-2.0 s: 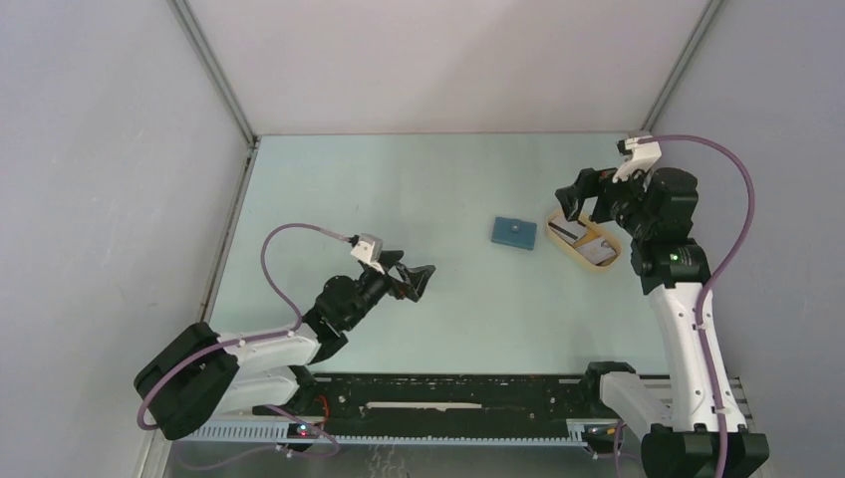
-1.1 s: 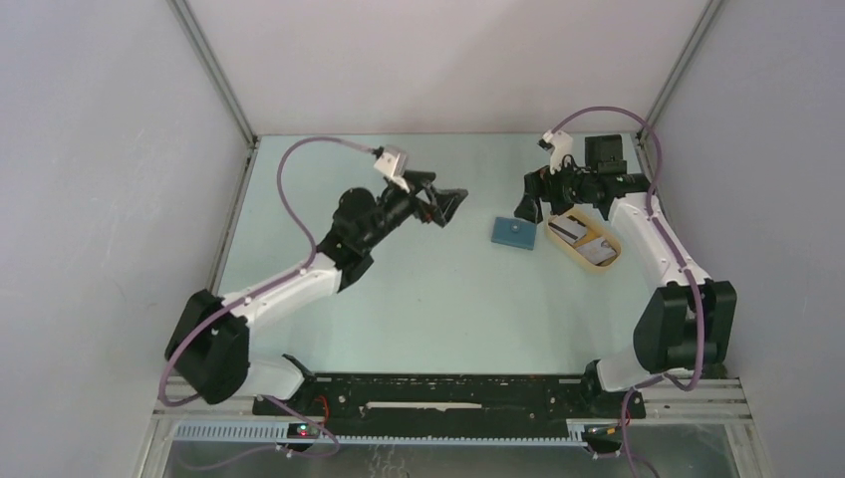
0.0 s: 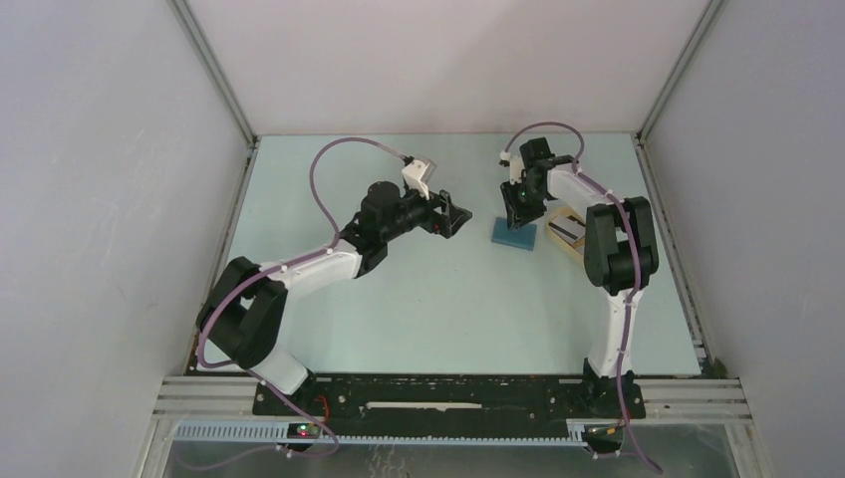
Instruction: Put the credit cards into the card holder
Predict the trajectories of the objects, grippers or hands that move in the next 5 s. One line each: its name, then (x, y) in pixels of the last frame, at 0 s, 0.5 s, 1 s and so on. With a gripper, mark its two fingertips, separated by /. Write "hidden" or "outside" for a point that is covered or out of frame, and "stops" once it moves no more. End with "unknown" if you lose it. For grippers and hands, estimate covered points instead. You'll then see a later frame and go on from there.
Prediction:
blue card holder: (514, 232) (514, 232) (514, 234) (517, 237) (519, 239) (519, 239) (519, 239) (519, 239) (510, 249) (501, 253) (500, 254)
robot's left gripper: (446, 200)/(470, 213) (446, 200)/(470, 213) (448, 201)/(471, 215) (449, 202)/(472, 216) (454, 204)/(473, 216) (455, 220)/(473, 227) stops
robot's right gripper: (511, 227)/(520, 224) (511, 229)/(522, 225) (515, 229)/(520, 227) (518, 230)/(520, 229) (516, 231)/(516, 231) (514, 236)/(526, 229) (519, 235)/(523, 233) (519, 234)/(519, 234) (503, 238)/(503, 238) (475, 255)/(482, 251) (494, 235)/(497, 233)

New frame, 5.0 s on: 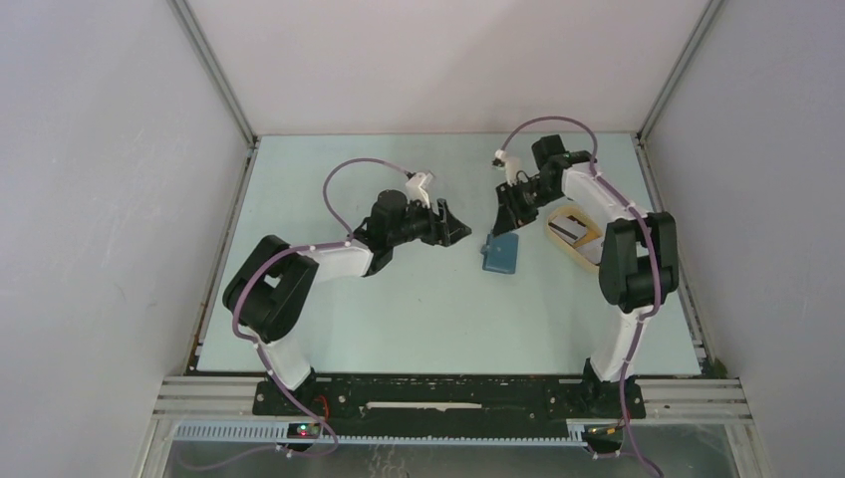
blue card holder: (500, 254) (500, 254) (500, 254) (500, 254) (500, 254) (500, 254) (500, 254) (499, 254) (497, 257) (490, 260) (483, 270)
robot's left gripper: (453, 226)/(470, 230) (457, 238)/(472, 241) (459, 241)/(478, 245) (466, 241)/(483, 243) (468, 239)/(484, 240) (472, 239)/(486, 240) (475, 240)/(481, 241) (478, 242)/(478, 242) (480, 249)/(480, 249) (471, 262)/(471, 262) (454, 281)/(454, 281)
robot's right gripper: (493, 235)/(496, 234) (495, 252)/(495, 252) (478, 247)/(478, 247) (481, 245)/(481, 245) (487, 243)/(487, 243) (481, 242)/(481, 242) (482, 241)/(482, 241) (483, 237)/(490, 234) (490, 262)/(507, 251) (505, 257)/(508, 255) (505, 268)/(505, 268)

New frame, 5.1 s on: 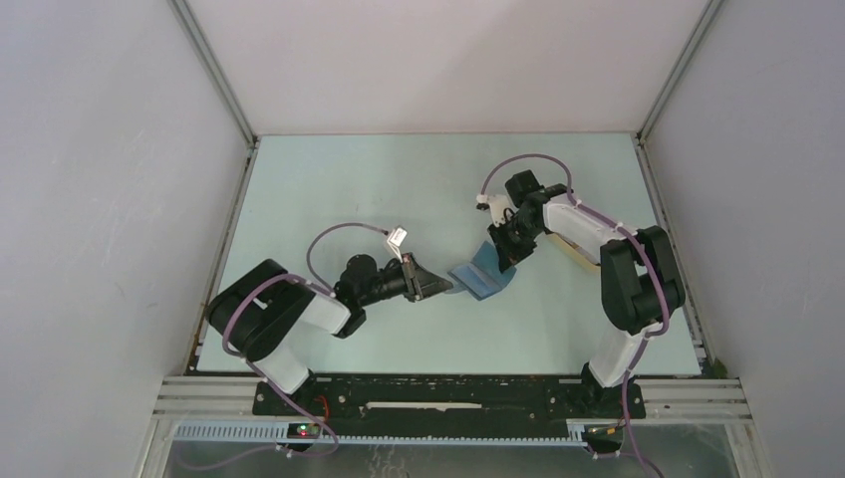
blue card holder: (482, 272) (473, 292) (471, 293) (465, 297) (458, 299) (452, 300) stops
robot's left gripper: (452, 284)/(452, 284) (446, 299)/(446, 299) (459, 274)/(459, 274) (438, 293)/(438, 293) (410, 301)/(410, 301) (407, 310)/(407, 310) (410, 312)/(410, 312) (412, 312)/(412, 312) (414, 312)/(414, 312) (415, 311)/(415, 311) (401, 309)/(408, 309)
robot's right gripper: (504, 269)/(504, 269) (505, 267)/(517, 259) (486, 269)/(493, 261) (479, 280)/(485, 275) (474, 286)/(480, 284) (470, 295)/(477, 295) (464, 299)/(473, 299) (464, 300)/(475, 299) (459, 300)/(466, 301) (445, 309)/(452, 309) (435, 311)/(442, 311)

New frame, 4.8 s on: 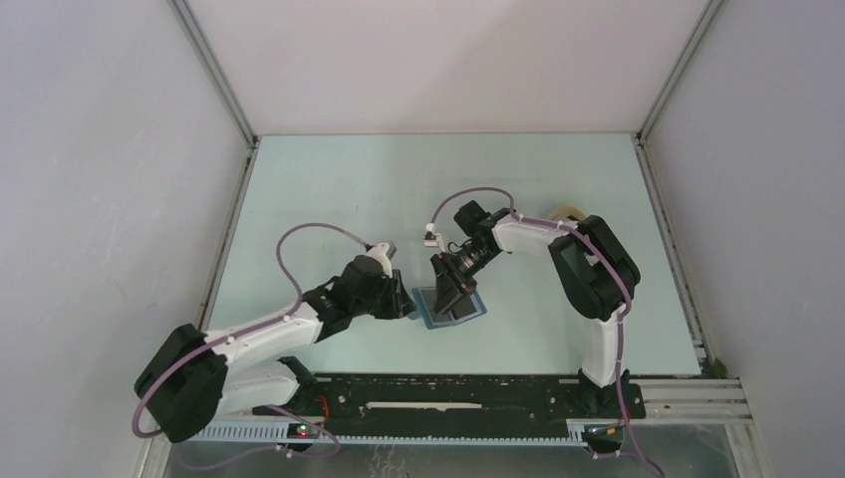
robot's left gripper: (407, 306)/(414, 307) (412, 295)/(419, 296) (433, 310)/(436, 310) (437, 308)/(439, 308) (437, 307)/(440, 307) (438, 307)/(441, 307) (438, 307)/(441, 307) (439, 308)/(442, 308) (439, 307)/(442, 307) (441, 300)/(448, 300) (436, 301)/(452, 300)
robot's right gripper: (435, 312)/(441, 312) (446, 301)/(451, 299) (466, 290)/(472, 288) (466, 296)/(472, 295) (465, 297)/(469, 296) (468, 292)/(472, 292) (467, 295)/(470, 295) (466, 299)/(470, 299) (464, 300)/(467, 300) (458, 300)/(461, 300) (454, 300)/(455, 301)

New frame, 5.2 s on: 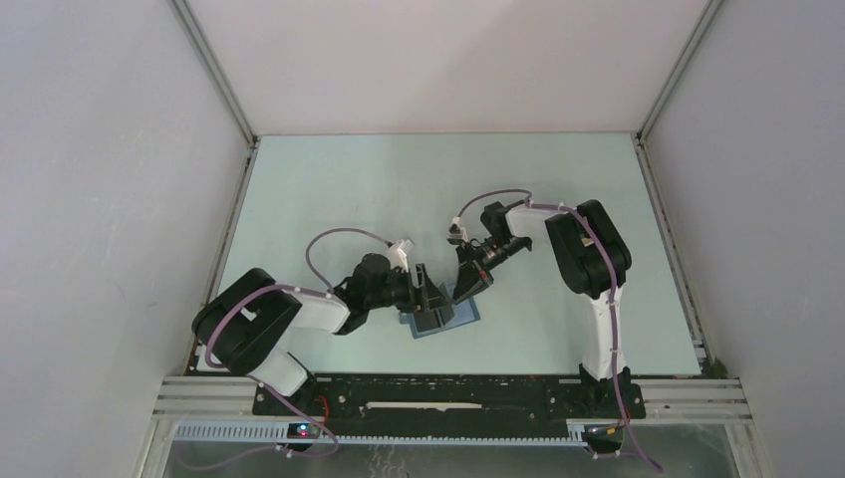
robot's left gripper: (434, 301)/(450, 301) (432, 298)/(448, 297) (433, 297)/(448, 295) (430, 297)/(445, 296) (427, 298)/(442, 296) (426, 299)/(438, 298) (416, 297)/(428, 295) (404, 293)/(417, 294) (427, 244)/(444, 254) (421, 204)/(449, 222) (426, 218)/(451, 236)
robot's right gripper: (453, 301)/(453, 301) (451, 303)/(451, 303) (449, 307)/(449, 307) (449, 307)/(450, 308) (438, 310)/(441, 312) (436, 310)/(440, 313) (435, 311)/(439, 314) (445, 306)/(449, 305) (498, 248)/(507, 234) (570, 228)/(583, 231) (581, 225)/(591, 236)

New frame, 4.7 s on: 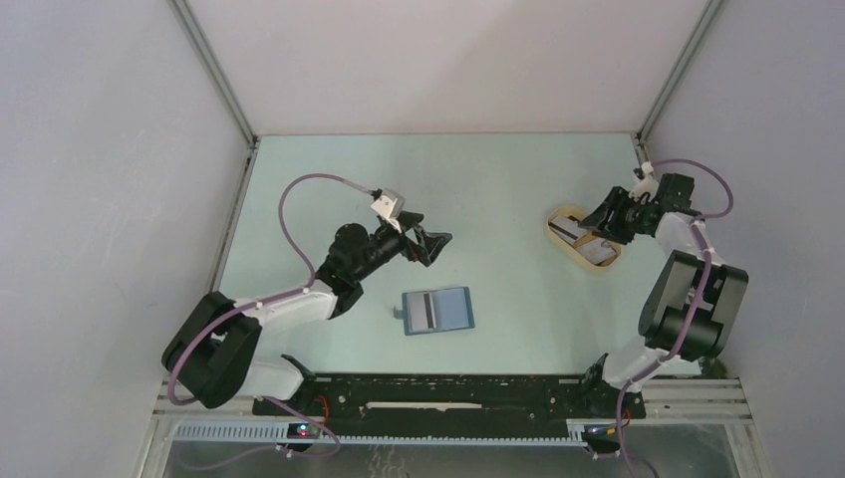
beige oval tray: (584, 239) (584, 239) (584, 239) (583, 239) (582, 237) (578, 235) (575, 232) (569, 231) stops
robot's right gripper: (581, 224)/(592, 232) (582, 222)/(591, 233) (581, 225)/(589, 237) (572, 223)/(580, 234) (570, 218)/(576, 227) (567, 215)/(571, 224) (563, 211)/(567, 221) (557, 211)/(561, 221) stops

